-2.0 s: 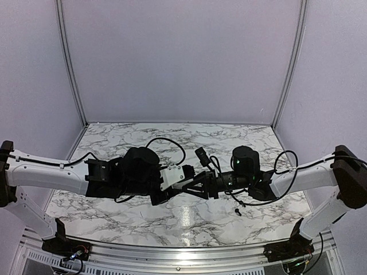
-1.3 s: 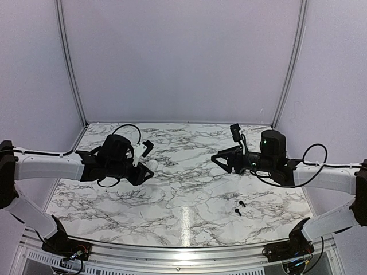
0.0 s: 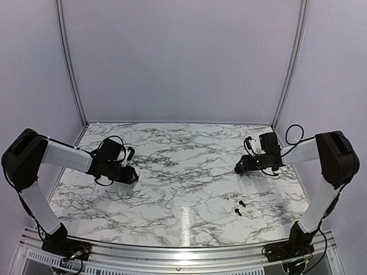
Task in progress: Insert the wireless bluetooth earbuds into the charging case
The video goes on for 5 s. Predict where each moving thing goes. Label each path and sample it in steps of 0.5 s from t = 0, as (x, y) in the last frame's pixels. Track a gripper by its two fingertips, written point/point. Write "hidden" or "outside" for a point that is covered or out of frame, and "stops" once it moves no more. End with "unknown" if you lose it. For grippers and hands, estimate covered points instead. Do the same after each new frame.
black charging case: (239, 169) (238, 170) (228, 163) (197, 153) (185, 149) (183, 148) (183, 149) (183, 150) (181, 156) (173, 175) (171, 203)
robot's left gripper: (130, 177)/(136, 178) (127, 175)/(139, 176) (120, 155)/(137, 158) (150, 147)/(161, 151) (171, 150)/(177, 151) (174, 151)/(179, 151) (178, 151)/(182, 152) (180, 152)/(182, 152) (180, 153)/(182, 153) (169, 170)/(171, 172) (164, 203)/(165, 206)
robot's right gripper: (239, 165)/(248, 164) (238, 169)/(243, 168) (232, 163)/(236, 163) (196, 147)/(200, 145) (182, 144)/(189, 141) (183, 142)/(190, 139) (182, 144)/(189, 140) (181, 145)/(188, 142) (182, 147)/(196, 140) (200, 150)/(208, 132) (196, 204)/(193, 186)

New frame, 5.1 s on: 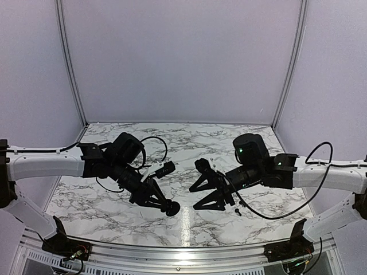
black charging case: (171, 208) (174, 213) (176, 215) (176, 216) (175, 216) (181, 187) (185, 150) (178, 152) (174, 151) (169, 152) (163, 154)
robot's left gripper: (166, 203)/(166, 207) (171, 209)/(170, 213) (172, 209)/(172, 213) (172, 211)/(171, 215) (171, 202)/(170, 215) (125, 134)/(138, 153) (140, 146)/(150, 168) (164, 150)/(167, 167) (173, 153)/(174, 164) (173, 154)/(174, 161) (161, 158)/(162, 164)
robot's right gripper: (194, 208)/(190, 191) (187, 220)/(182, 207) (185, 224)/(181, 213) (182, 222)/(179, 215) (181, 221)/(179, 216) (188, 194)/(187, 188) (189, 157)/(188, 151) (181, 160)/(180, 154) (178, 160)/(177, 154) (177, 159)/(176, 151) (196, 151)/(197, 139)

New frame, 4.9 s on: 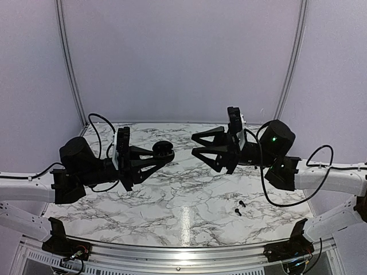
black charging case: (163, 152) (162, 162) (164, 165) (165, 167) (164, 166) (156, 160) (150, 157) (146, 157) (145, 157) (144, 155) (147, 160)
first black earbud: (242, 203) (242, 203) (242, 203) (242, 203) (239, 204) (212, 202) (196, 211) (194, 214) (194, 213) (191, 210) (183, 177)
robot's left gripper: (163, 156)/(164, 163) (160, 166)/(162, 171) (161, 168)/(163, 173) (162, 170)/(164, 175) (162, 169)/(163, 174) (156, 164)/(158, 168) (147, 161)/(149, 165) (145, 161)/(147, 166) (144, 161)/(146, 166) (143, 160)/(145, 164) (145, 162)/(147, 167)
robot's right gripper: (193, 150)/(193, 137) (212, 182)/(219, 177) (237, 194)/(244, 190) (239, 207)/(246, 203) (238, 205)/(242, 203) (220, 199)/(221, 198) (194, 213)/(195, 211) (189, 215)/(193, 209) (191, 214)/(193, 210) (188, 211)/(190, 209) (185, 165)/(187, 163)

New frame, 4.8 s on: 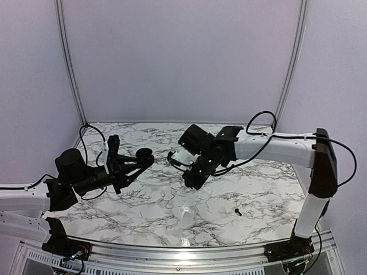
black charging case: (145, 158) (150, 164) (154, 165) (156, 164) (156, 163) (156, 162) (157, 162) (158, 162) (158, 162) (157, 160) (157, 158)
first black earbud: (191, 187) (173, 164) (161, 158) (155, 161) hidden hidden hidden hidden hidden hidden hidden
robot's left gripper: (144, 161)/(146, 166) (147, 165)/(149, 171) (154, 167)/(156, 174) (156, 166)/(157, 173) (156, 164)/(157, 171) (156, 164)/(157, 171) (157, 164)/(158, 171) (158, 165)/(159, 172) (158, 164)/(159, 171) (157, 162)/(158, 169) (156, 161)/(158, 167)
robot's right gripper: (187, 185)/(189, 183) (173, 153)/(174, 150) (159, 153)/(160, 150) (154, 161)/(155, 157) (153, 163)/(153, 159) (151, 165)/(151, 162) (151, 164)/(151, 160) (154, 155)/(155, 152) (153, 158)/(153, 154) stops

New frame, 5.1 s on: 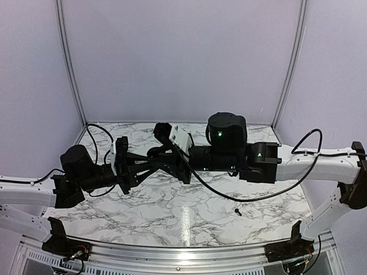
black charging case: (157, 158) (156, 155) (155, 156) (156, 158) (157, 159) (157, 159) (156, 159) (155, 160) (153, 159) (151, 158) (148, 158)
second black earbud: (237, 212) (237, 212) (237, 212) (237, 212) (237, 212) (237, 212) (231, 206) (214, 202) (202, 210) (200, 212) (204, 212)
robot's left gripper: (156, 161)/(158, 167) (155, 158)/(157, 164) (155, 159)/(156, 164) (156, 161)/(157, 167) (156, 163)/(158, 168) (156, 162)/(158, 168) (156, 162)/(157, 168) (155, 163)/(156, 168) (154, 162)/(155, 168) (150, 162)/(152, 167) (147, 162)/(149, 167)
robot's right gripper: (149, 162)/(152, 154) (151, 162)/(155, 149) (173, 153)/(180, 141) (217, 198)/(225, 194) (233, 212)/(241, 207) (235, 215)/(241, 211) (234, 211)/(235, 210) (220, 201)/(220, 200) (202, 211)/(202, 211) (202, 213)/(207, 207) (199, 211)/(203, 206)

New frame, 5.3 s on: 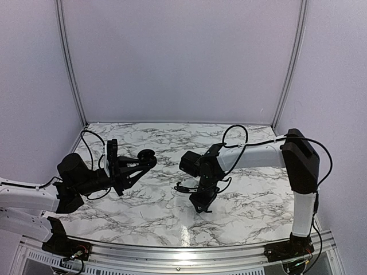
second black earbud: (207, 211) (207, 211) (207, 211) (204, 204) (198, 191) (185, 150) (168, 153) (152, 160) (147, 160) hidden hidden
robot's right gripper: (198, 212)/(202, 208) (200, 213)/(204, 208) (202, 213)/(206, 208) (205, 212)/(206, 210) (193, 189)/(195, 187) (183, 147)/(184, 145) (168, 142)/(169, 138) (152, 159)/(153, 155) (148, 158)/(148, 155) (146, 156)/(147, 152) (146, 154)/(147, 151)

